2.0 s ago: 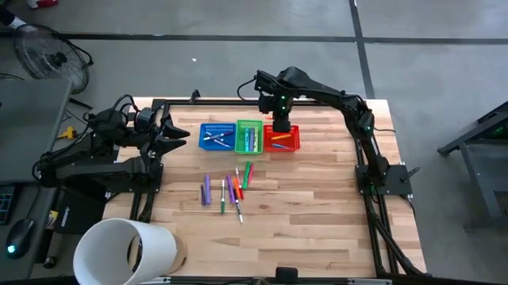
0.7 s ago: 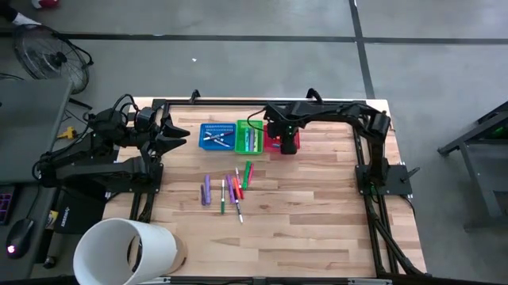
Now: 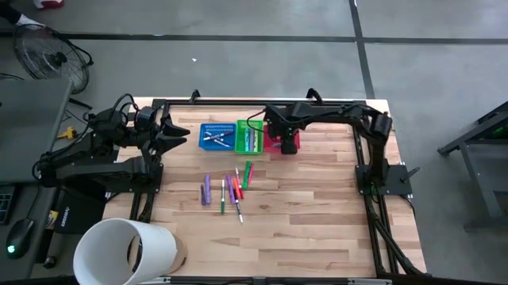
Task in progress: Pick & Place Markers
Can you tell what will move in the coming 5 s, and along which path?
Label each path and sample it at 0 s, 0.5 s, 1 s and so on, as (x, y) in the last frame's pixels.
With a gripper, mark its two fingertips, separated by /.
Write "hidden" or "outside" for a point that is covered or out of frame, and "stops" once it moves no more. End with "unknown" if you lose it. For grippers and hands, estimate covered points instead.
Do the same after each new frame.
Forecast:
robot's left gripper: (190, 132)/(187, 139) (195, 126)/(194, 133) (216, 130)/(218, 136) (220, 139)/(225, 141) (207, 151)/(214, 150) (201, 171)/(209, 170) (196, 181)/(205, 180) (196, 185)/(205, 185) (200, 190)/(208, 189) (200, 196)/(208, 195) (200, 196)/(208, 195)
robot's right gripper: (285, 140)/(284, 134) (289, 131)/(291, 120) (311, 123)/(318, 110) (319, 120)/(328, 107) (334, 117)/(340, 102) (335, 115)/(341, 100) (334, 118)/(339, 103) (333, 120)/(338, 104) stops

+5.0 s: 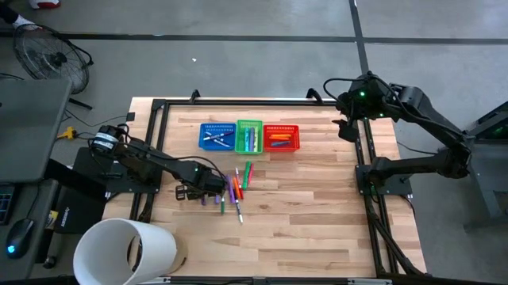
dark purple marker: (203, 195) (204, 195) (206, 194) (214, 194) (220, 193) hidden (285, 142) stops
robot's left gripper: (200, 196)/(208, 195) (200, 197)/(206, 196) (202, 197)/(204, 197) (205, 193)/(207, 193) (220, 180)/(222, 180) (255, 152)/(257, 153) (282, 143)/(283, 145) (283, 144)/(284, 145) (284, 144)/(285, 146) stops
robot's right gripper: (332, 122)/(336, 106) (332, 122)/(336, 107) (333, 123)/(338, 108) (333, 123)/(338, 108) (324, 132)/(327, 118) (297, 153)/(297, 140) (292, 148)/(289, 134) (287, 147)/(283, 135) (281, 145)/(278, 135) (281, 143)/(280, 142) (281, 144)/(281, 142)

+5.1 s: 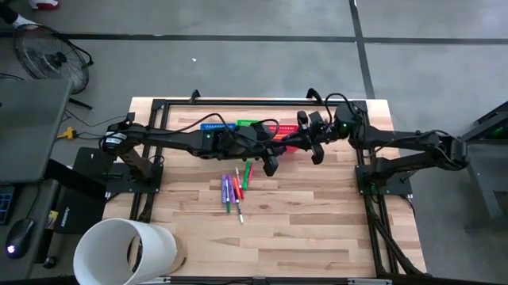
robot's left gripper: (284, 144)/(286, 149) (278, 147)/(281, 152) (267, 137)/(270, 142) (252, 132)/(255, 138) (243, 122)/(245, 127) (243, 121)/(245, 127) (243, 122)/(246, 128) (246, 134)/(249, 138) (239, 140)/(242, 145) (226, 139)/(230, 143) (218, 142)/(221, 146)
robot's right gripper: (281, 142)/(281, 141) (283, 133)/(283, 132) (285, 130)/(285, 129) (277, 135)/(277, 134) (279, 140)/(279, 139) (279, 142)/(278, 139) (279, 138)/(279, 135) (281, 126)/(281, 122) (285, 139)/(285, 135) (273, 152)/(273, 148) (265, 167)/(263, 163)

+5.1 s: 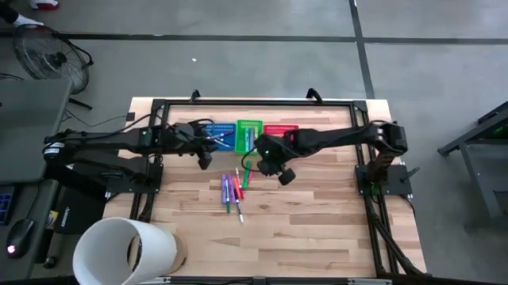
robot's left gripper: (216, 142)/(219, 147) (213, 144)/(214, 148) (212, 147)/(214, 151) (212, 148)/(214, 152) (212, 149)/(214, 153) (212, 149)/(214, 153) (211, 149)/(213, 154) (212, 149)/(213, 154) (212, 150)/(213, 154) (207, 149)/(209, 154) (188, 134)/(189, 138)
robot's right gripper: (264, 169)/(262, 166) (257, 175)/(254, 172) (253, 175)/(250, 173) (252, 173)/(248, 170) (258, 179)/(250, 175) (257, 178)/(250, 174) (255, 174)/(249, 168) (252, 161)/(253, 152) (238, 169)/(241, 162) (229, 160)/(233, 152) (232, 162)/(238, 156)

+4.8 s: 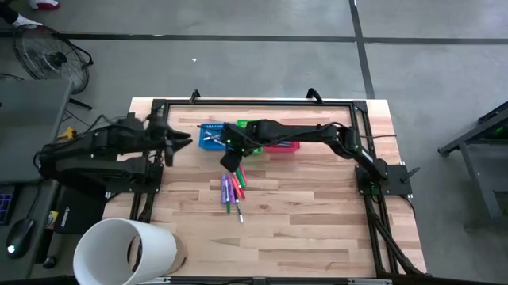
robot's left gripper: (192, 136)/(194, 140) (189, 135)/(190, 140) (189, 137)/(190, 142) (188, 142)/(189, 147) (188, 143)/(189, 149) (188, 144)/(189, 149) (188, 145)/(189, 150) stops
robot's right gripper: (231, 157)/(236, 151) (240, 169)/(246, 164) (241, 168)/(248, 164) (241, 171)/(248, 167) (247, 180)/(254, 176) (248, 176)/(254, 172) (248, 170)/(253, 167) (249, 175)/(253, 172) (251, 177)/(252, 176) (249, 175)/(250, 175) (246, 171)/(247, 170)

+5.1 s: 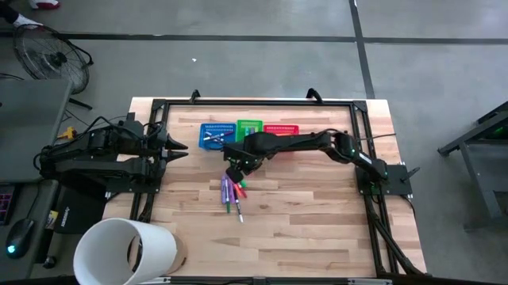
robot's left gripper: (188, 148)/(188, 153) (188, 148)/(188, 153) (188, 148)/(189, 153) (188, 145)/(189, 150) (189, 143)/(190, 147) (190, 143)/(191, 146) (190, 143)/(191, 146) (191, 138)/(192, 142) (208, 138)/(210, 142) (219, 154)/(222, 155) (224, 173)/(228, 173)
robot's right gripper: (246, 169)/(247, 168) (273, 147)/(274, 146) (284, 126)/(285, 125) (277, 119)/(277, 118) (280, 130)/(279, 129) (284, 138)/(284, 137) (285, 137)/(284, 133) (284, 131)/(286, 123) (298, 104)/(303, 96) (297, 75)/(304, 69) (282, 71)/(286, 65)

